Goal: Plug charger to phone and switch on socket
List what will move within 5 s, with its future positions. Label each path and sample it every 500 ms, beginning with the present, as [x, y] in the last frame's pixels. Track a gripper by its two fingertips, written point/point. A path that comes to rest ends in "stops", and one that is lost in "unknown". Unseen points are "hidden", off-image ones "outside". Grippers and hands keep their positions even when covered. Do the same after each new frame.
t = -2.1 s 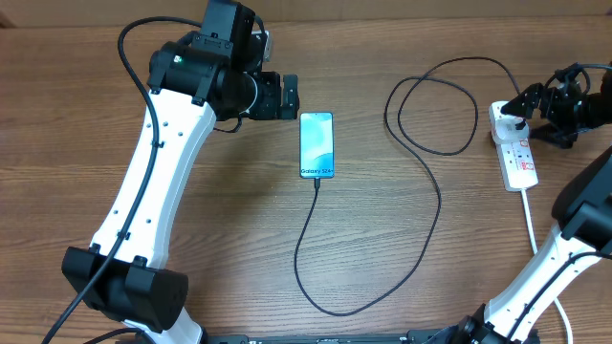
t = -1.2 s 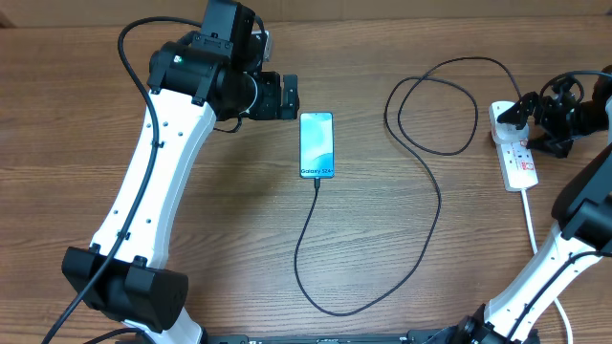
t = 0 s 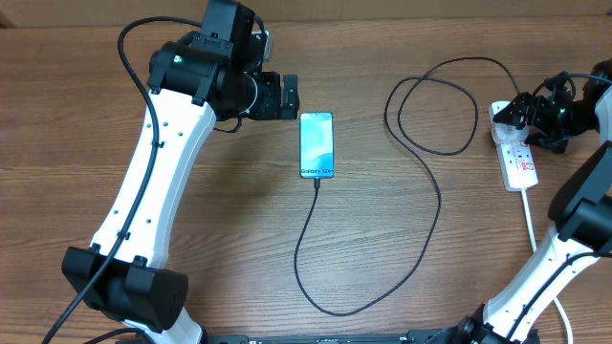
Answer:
robot's left gripper: [246, 108]/[296, 105] [246, 108]/[296, 105] [246, 108]/[296, 105] [246, 108]/[296, 105] [246, 108]/[296, 105] [246, 108]/[296, 105] [246, 108]/[296, 105] [246, 108]/[296, 105] [246, 108]/[296, 105] [241, 106]/[291, 104] [201, 101]/[259, 101]
robot's right gripper: [494, 120]/[524, 140] [494, 121]/[523, 141] [491, 120]/[519, 141] [494, 117]/[521, 141] [525, 104]/[555, 132] [553, 52]/[603, 73] stops

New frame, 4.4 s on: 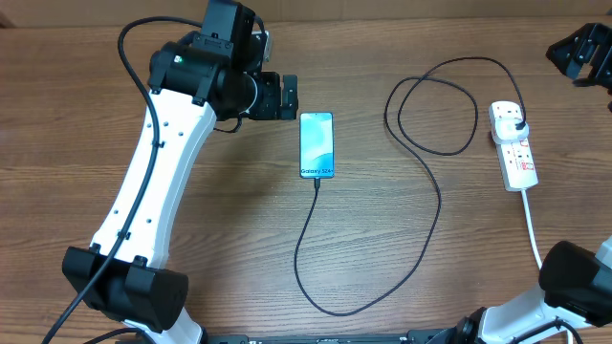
robot's left gripper: [245, 108]/[294, 105] [215, 102]/[270, 102] [182, 124]/[241, 121] [164, 137]/[221, 131] [129, 166]/[183, 155] [120, 189]/[171, 174] [138, 209]/[182, 191] [152, 207]/[201, 199] [158, 204]/[211, 202] stops

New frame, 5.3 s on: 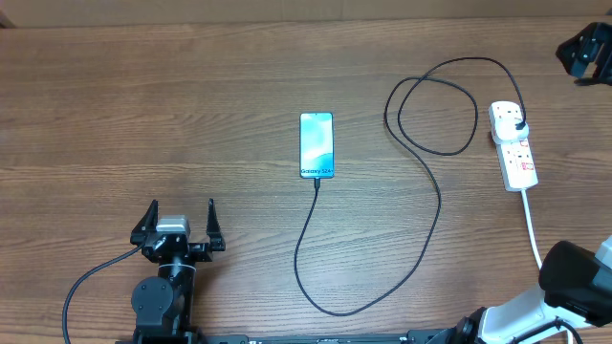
robot's right gripper: [563, 53]/outside [569, 34]/outside [523, 2]/[575, 7] outside [451, 34]/[502, 21] [438, 82]/[488, 81] [439, 146]/[482, 149] [436, 183]/[475, 187] [430, 195]/[475, 195] [430, 196]/[481, 189] [425, 199]/[476, 187]

